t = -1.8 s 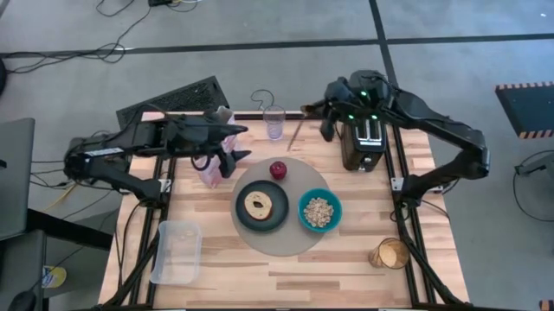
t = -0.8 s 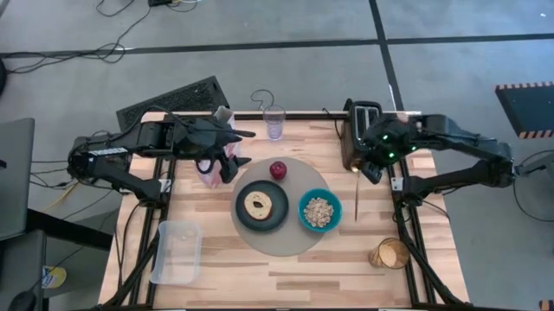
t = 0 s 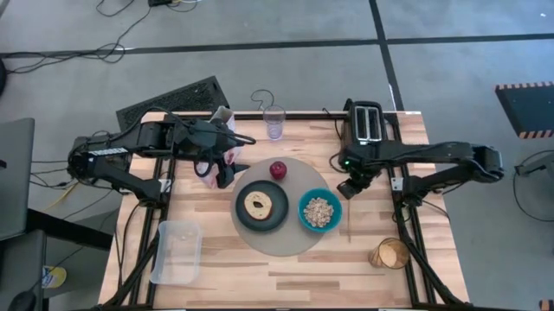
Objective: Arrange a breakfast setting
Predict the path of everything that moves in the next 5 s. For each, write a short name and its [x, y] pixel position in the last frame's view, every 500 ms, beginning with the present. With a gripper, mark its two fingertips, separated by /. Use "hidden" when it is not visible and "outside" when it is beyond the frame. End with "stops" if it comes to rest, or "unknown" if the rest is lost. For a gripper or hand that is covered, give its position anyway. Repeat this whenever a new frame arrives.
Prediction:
gold spoon: [349, 211] [337, 209] [341, 208] stops
robot's right gripper: [348, 193]/[349, 193] [335, 191]/[336, 190] [341, 190]/[342, 189] [343, 194]/[344, 194] [342, 193]/[343, 192] [343, 192]/[345, 191] [343, 192]/[346, 190] [345, 192]/[348, 190] [344, 189]/[347, 188] stops

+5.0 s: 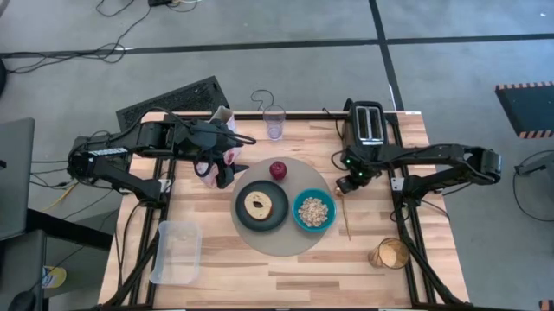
robot's left gripper: [243, 146]/[248, 166] [243, 146]/[249, 165] [240, 157]/[241, 166] [216, 159]/[216, 160] [215, 160]/[215, 161] [213, 186]/[213, 187] [203, 214]/[202, 215] [215, 210]/[214, 211] [218, 207]/[217, 208] stops
robot's right gripper: [347, 188]/[351, 187] [348, 183]/[351, 180] [338, 159]/[338, 158] [352, 144]/[352, 142] [351, 151]/[351, 148] [363, 158]/[363, 154] [370, 158]/[369, 155] [367, 162]/[367, 159] [365, 168]/[364, 165] [355, 175]/[354, 172] [346, 181]/[346, 178]

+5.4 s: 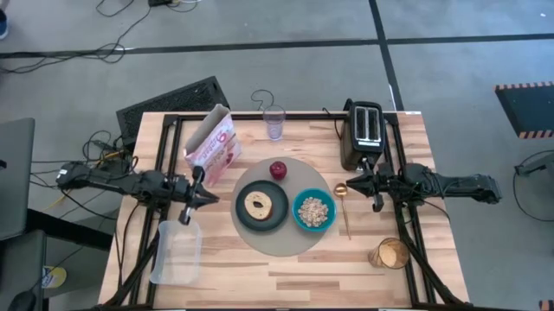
robot's left gripper: [219, 201]/[218, 202] [221, 191]/[221, 192] [222, 188]/[222, 189] [222, 189]/[222, 190] stops

